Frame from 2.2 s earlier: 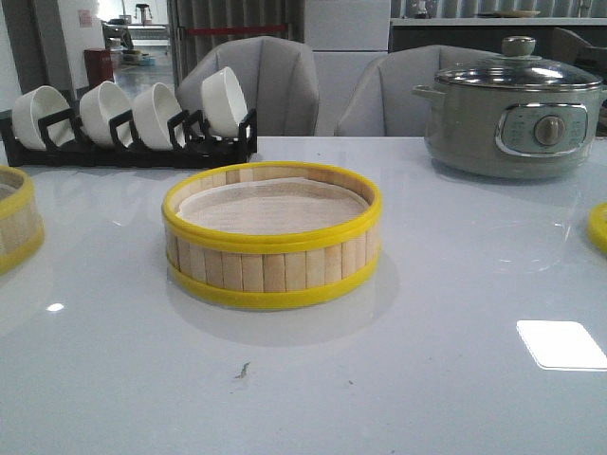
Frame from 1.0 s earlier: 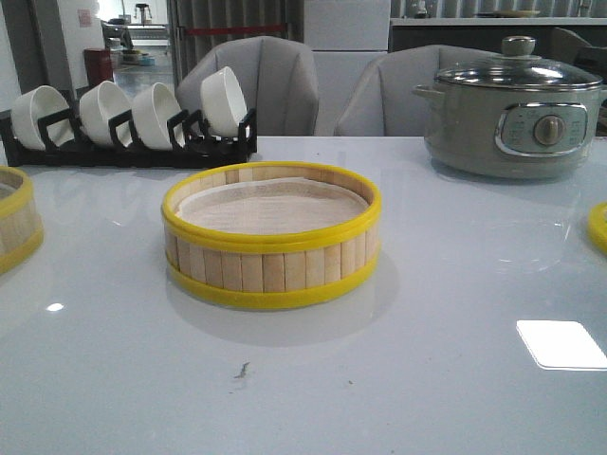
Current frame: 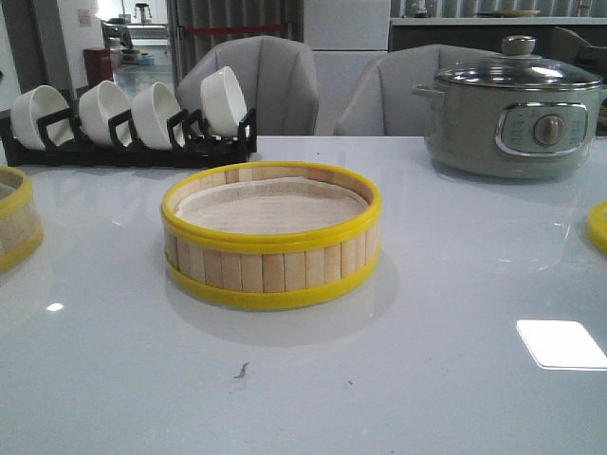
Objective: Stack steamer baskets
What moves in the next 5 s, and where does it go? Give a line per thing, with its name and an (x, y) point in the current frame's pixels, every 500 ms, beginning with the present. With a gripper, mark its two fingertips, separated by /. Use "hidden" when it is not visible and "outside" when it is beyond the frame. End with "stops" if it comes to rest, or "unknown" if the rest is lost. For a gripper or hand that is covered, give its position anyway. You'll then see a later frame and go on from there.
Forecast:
bamboo steamer basket with yellow rims: (15, 219) (15, 219) (16, 220) (40, 215) (159, 163) (239, 170) (261, 177) (268, 178) stops
robot's left gripper: outside/(9, 110) (33, 213)/(80, 217) (53, 230)/(79, 232) (81, 198)/(94, 199) (240, 126)/(253, 128) (371, 172)/(386, 176) (384, 181)/(398, 185) (394, 196)/(408, 200) (390, 191)/(404, 195) (383, 186)/(397, 190) (361, 179)/(408, 191)

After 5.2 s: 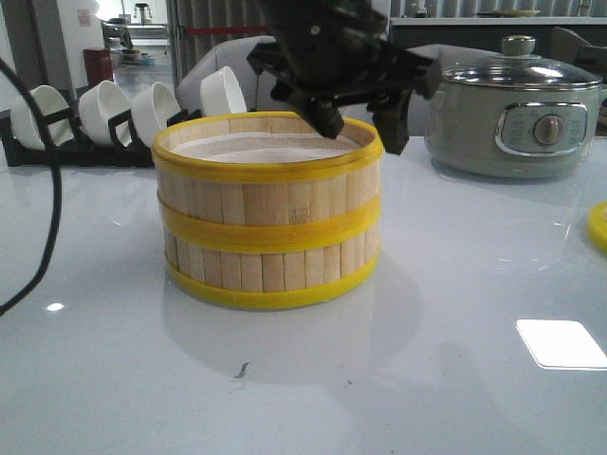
robot's left gripper: (364, 143)/(414, 153) outside outside outside outside outside stops

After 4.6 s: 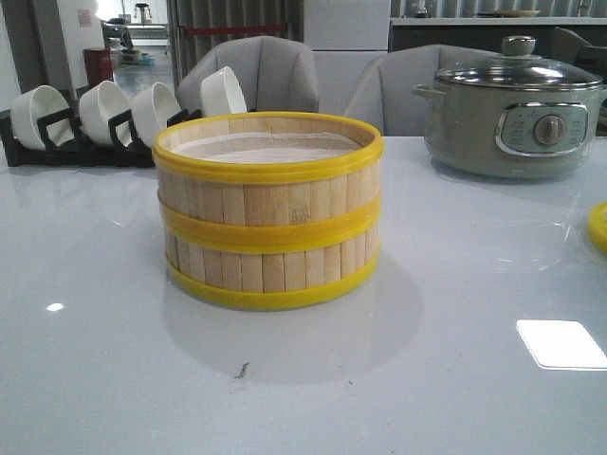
woven steamer lid with yellow rim: (599, 227) (599, 227) (599, 227) (599, 227) (599, 227) (597, 227) (552, 138) (354, 57) (274, 103) (264, 131) (266, 132)
robot's right gripper: outside outside outside outside outside outside (574, 44)/(601, 46) outside (260, 36)/(286, 36) (257, 46)/(282, 46) (264, 46)/(288, 46)

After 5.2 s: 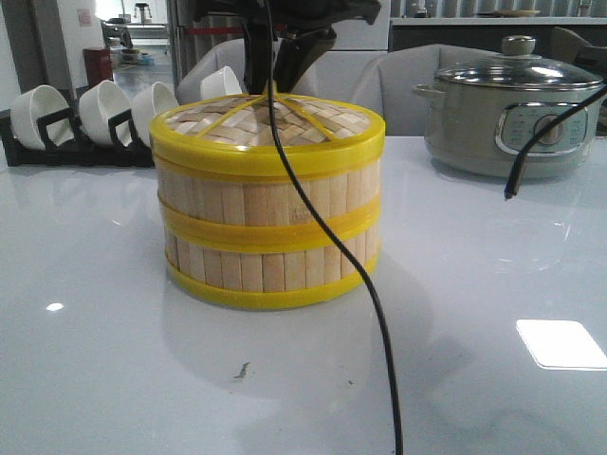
robot's right gripper: (264, 47)/(288, 47) (253, 35)/(292, 35) outside outside outside stops

